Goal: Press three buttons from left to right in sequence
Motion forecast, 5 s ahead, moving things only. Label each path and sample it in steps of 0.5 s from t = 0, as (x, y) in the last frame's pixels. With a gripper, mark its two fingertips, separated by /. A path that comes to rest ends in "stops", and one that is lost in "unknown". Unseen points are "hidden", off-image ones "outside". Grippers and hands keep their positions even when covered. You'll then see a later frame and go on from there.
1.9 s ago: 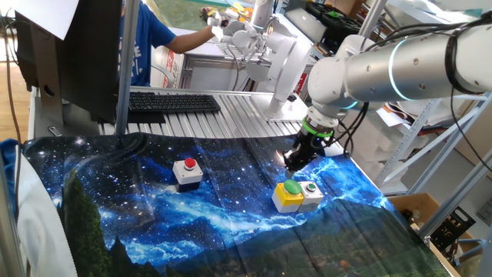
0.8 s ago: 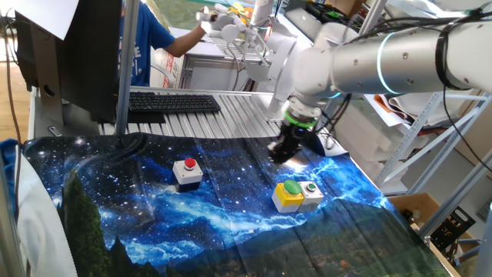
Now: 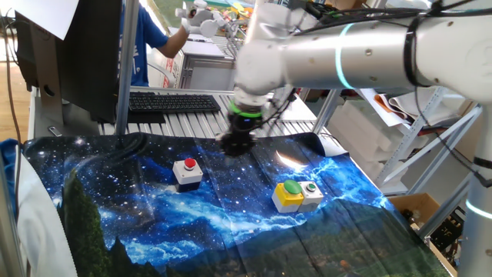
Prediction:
black robot gripper: (229, 165)/(231, 165) (212, 169)/(214, 170) (204, 172)/(207, 172) (208, 170)/(210, 171) (211, 169)/(213, 170) (216, 168)/(218, 169) (217, 170)/(219, 171) (216, 170)/(218, 171) (213, 168)/(215, 169) (201, 162)/(204, 162) (197, 161)/(199, 162)

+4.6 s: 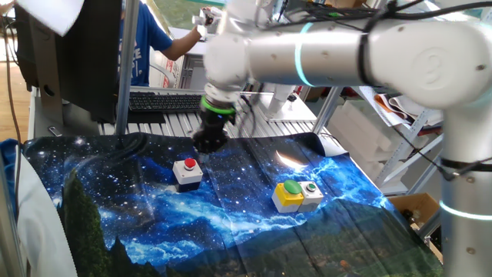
black robot gripper: (201, 162)/(204, 162) (196, 161)/(198, 162) (190, 160)/(192, 161) (191, 160)/(193, 161) (191, 160)/(194, 161) (193, 161)/(195, 161) (191, 160)/(193, 161) (191, 160)/(193, 161) (191, 156)/(193, 157) (190, 150)/(192, 151) (189, 154)/(191, 155)

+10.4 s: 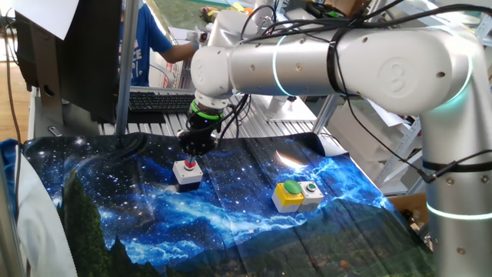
black robot gripper: (189, 164)/(191, 165) (188, 162)/(190, 163) (188, 162)/(191, 162) (188, 162)/(191, 163) (189, 162)/(191, 163) (189, 163)/(191, 164) (189, 163)/(191, 164) (189, 164)/(191, 164) (189, 164)/(191, 165) (188, 155)/(191, 156) (189, 153)/(191, 154)

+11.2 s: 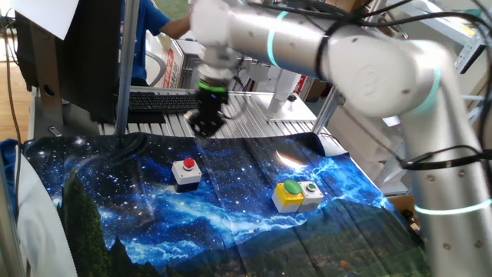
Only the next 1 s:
black robot gripper: (198, 147)/(201, 148) (193, 144)/(196, 145) (189, 142)/(191, 142)

